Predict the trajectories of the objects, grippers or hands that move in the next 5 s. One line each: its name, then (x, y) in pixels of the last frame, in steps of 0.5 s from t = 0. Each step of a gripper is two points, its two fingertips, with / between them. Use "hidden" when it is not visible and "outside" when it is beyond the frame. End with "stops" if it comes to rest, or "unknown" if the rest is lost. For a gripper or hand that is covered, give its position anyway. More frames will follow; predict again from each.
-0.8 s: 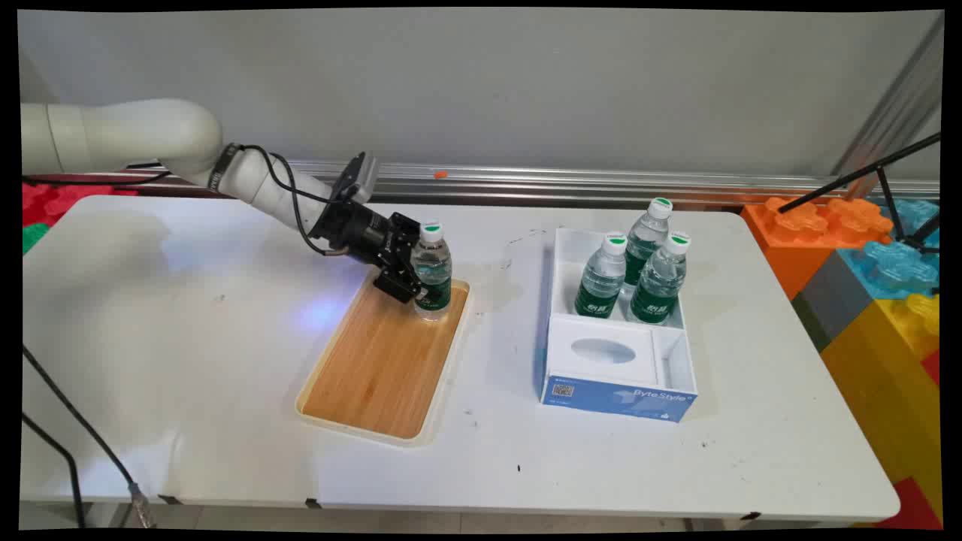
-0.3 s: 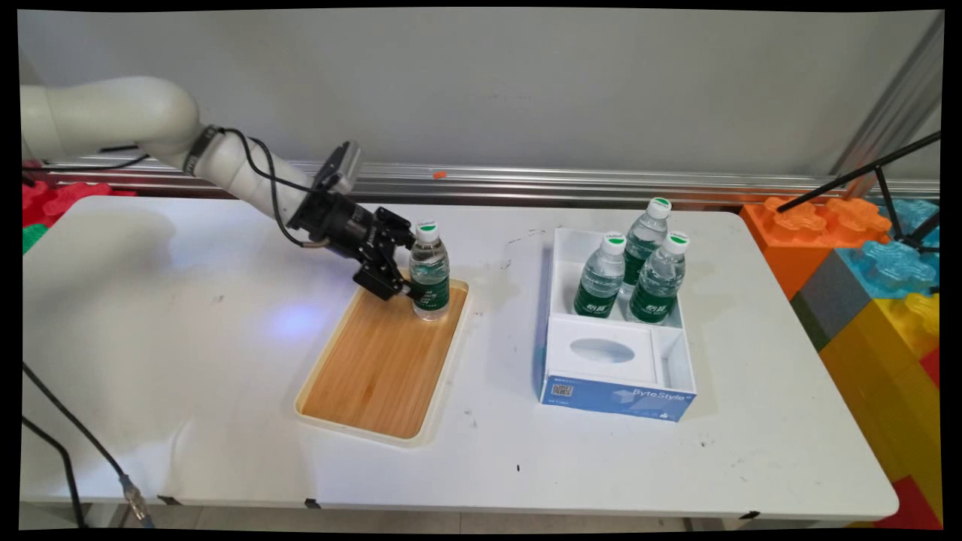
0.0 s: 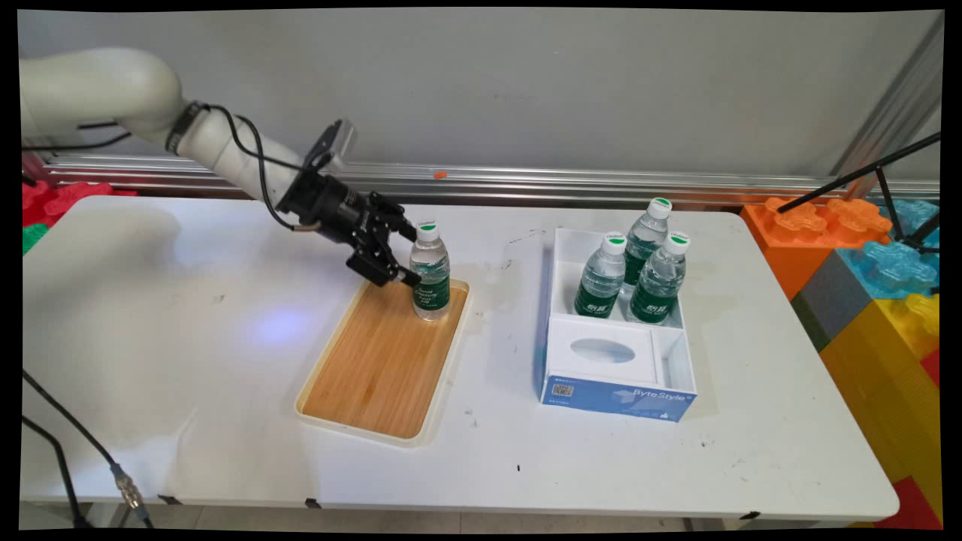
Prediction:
clear water bottle with green label: (601, 280) (601, 280) (601, 280) (601, 280) (601, 280) (601, 280) (603, 276) (606, 268) (610, 261) (600, 225) (529, 226)
black robot gripper: (418, 281)/(416, 236) (446, 249)/(443, 208) (502, 239)/(492, 198) (555, 264)/(541, 227) (591, 286)/(575, 251) (610, 301)/(596, 265) (621, 303)/(608, 268) (624, 293)/(611, 261) (626, 284)/(614, 253) (616, 252)/(603, 222) (544, 256)/(534, 222)

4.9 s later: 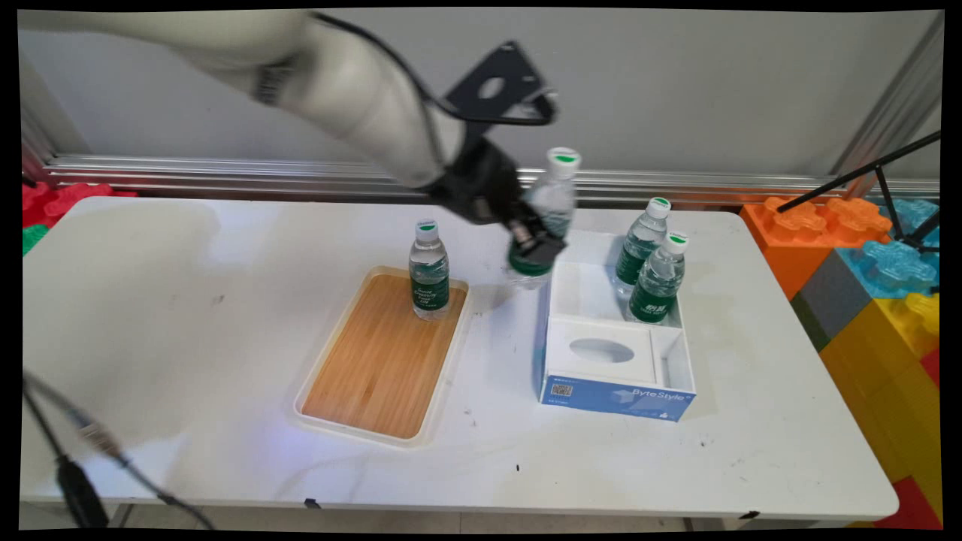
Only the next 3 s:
clear water bottle with green label: (543, 222) (440, 251) (383, 249) (375, 249) (374, 251) (375, 256) (377, 263)
black robot gripper: (558, 251)/(547, 218) (454, 286)/(446, 247) (399, 283)/(393, 244) (390, 280)/(385, 244) (387, 277)/(382, 245) (388, 281)/(383, 249) (391, 287)/(384, 253)

